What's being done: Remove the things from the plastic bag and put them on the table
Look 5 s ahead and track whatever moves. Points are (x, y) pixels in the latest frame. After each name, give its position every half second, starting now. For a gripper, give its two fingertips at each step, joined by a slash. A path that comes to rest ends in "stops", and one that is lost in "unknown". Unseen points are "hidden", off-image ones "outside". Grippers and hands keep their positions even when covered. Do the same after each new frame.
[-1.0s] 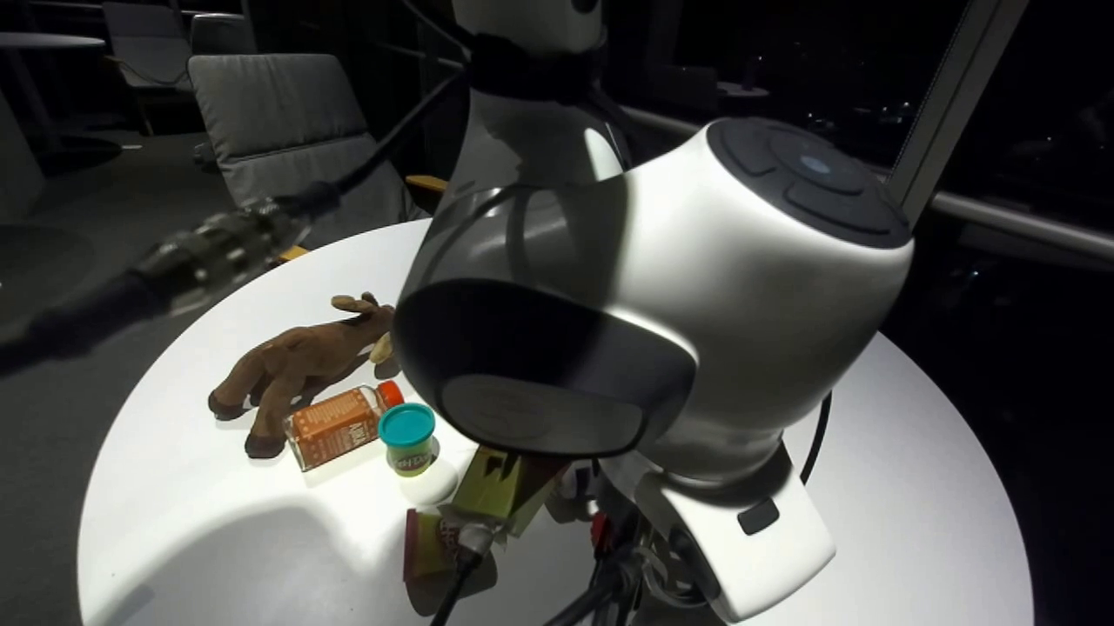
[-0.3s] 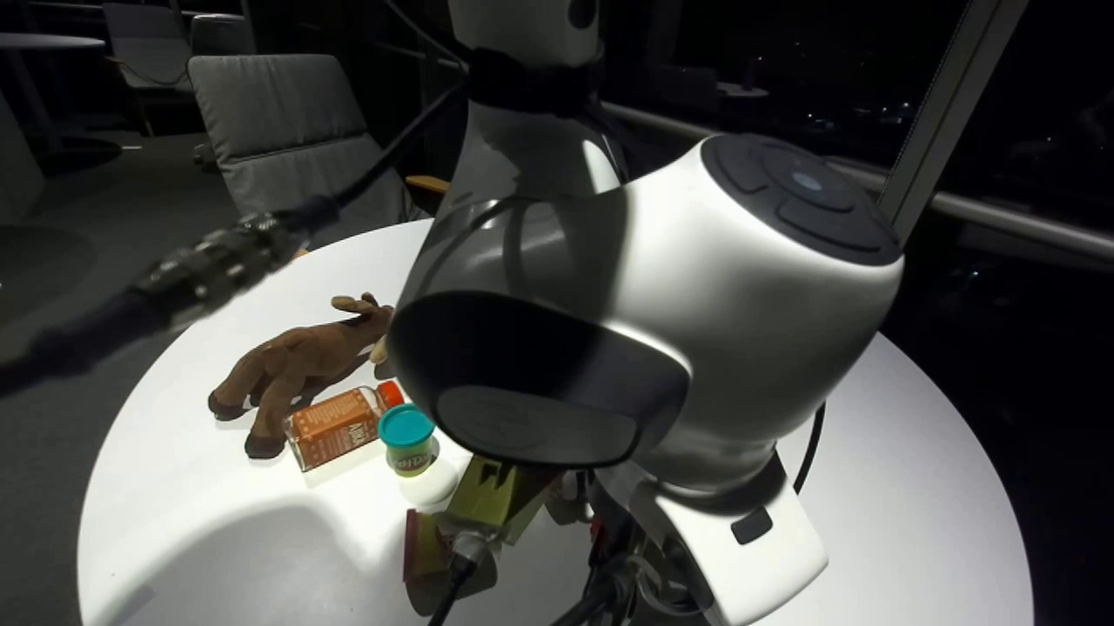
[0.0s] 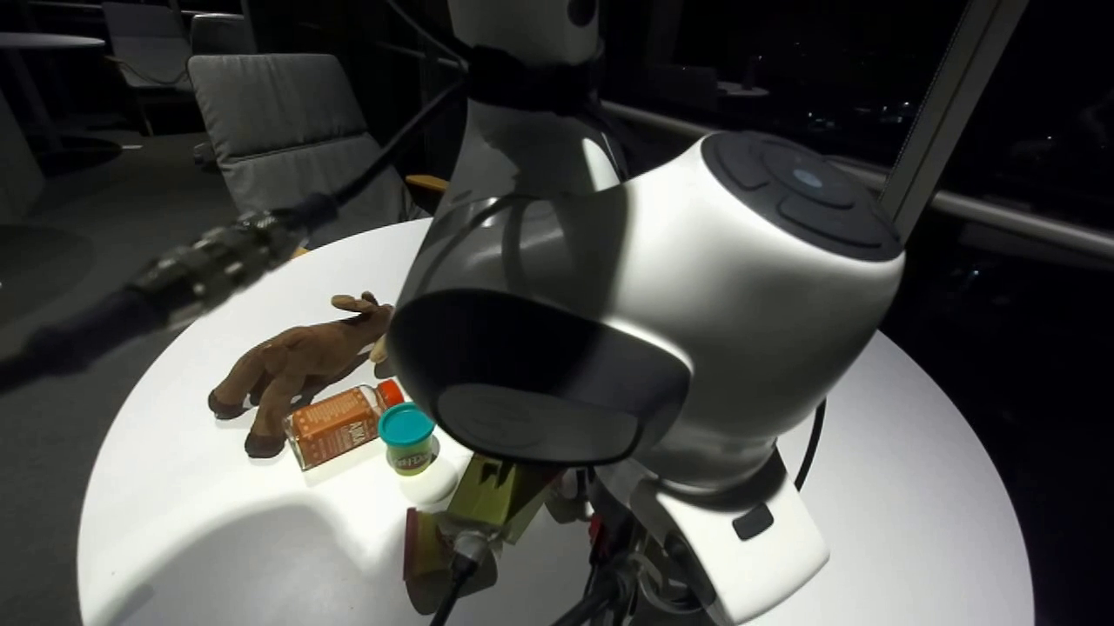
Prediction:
yellow tub with red lid: hidden hidden (616, 370) (616, 370) (616, 370) (616, 370) (619, 370) (621, 369) (623, 368) (622, 356) (636, 354)
gripper: (595, 602)/(618, 499) (646, 606)/(650, 494) (642, 414)/(630, 345) (582, 356)/(566, 306) (567, 368)/(558, 316) (581, 367)/(580, 312) (596, 376)/(599, 321) (621, 385)/(625, 330) (637, 384)/(638, 353) (633, 381)/(635, 350) (642, 315)/(644, 286)

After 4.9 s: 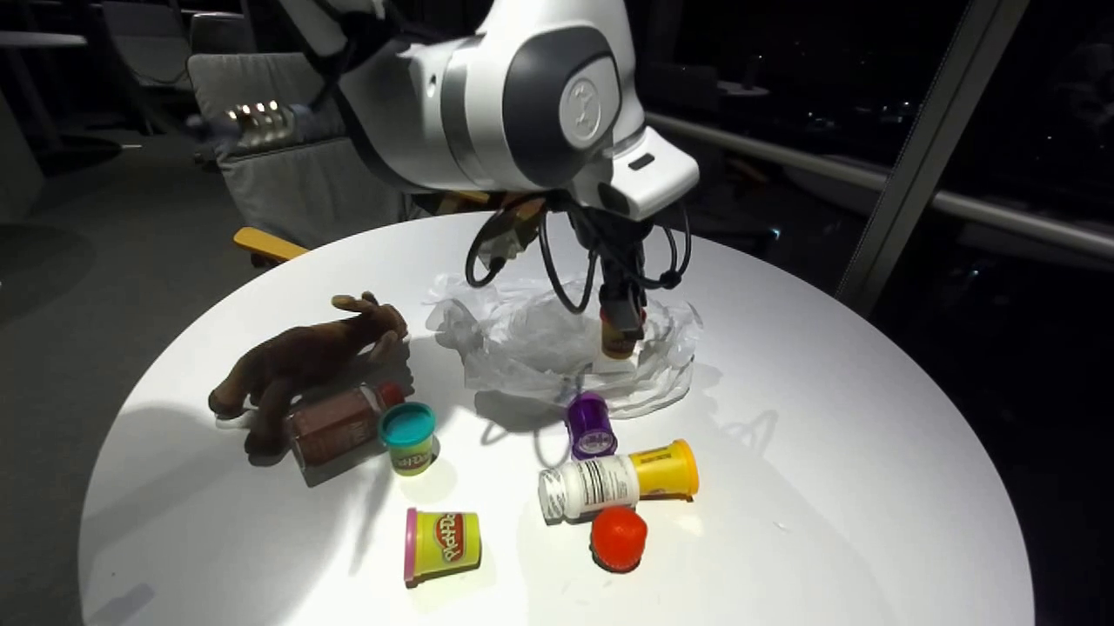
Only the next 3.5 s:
yellow tub with red lid: (620, 332) (681, 412) (724, 489) (643, 547) hidden hidden hidden hidden
gripper: (635, 337)/(637, 308) (703, 327)/(704, 290) (772, 533)/(776, 466) (676, 579)/(689, 510) outside/(710, 588) outside/(763, 547) (814, 569)/(825, 411) outside/(682, 504)

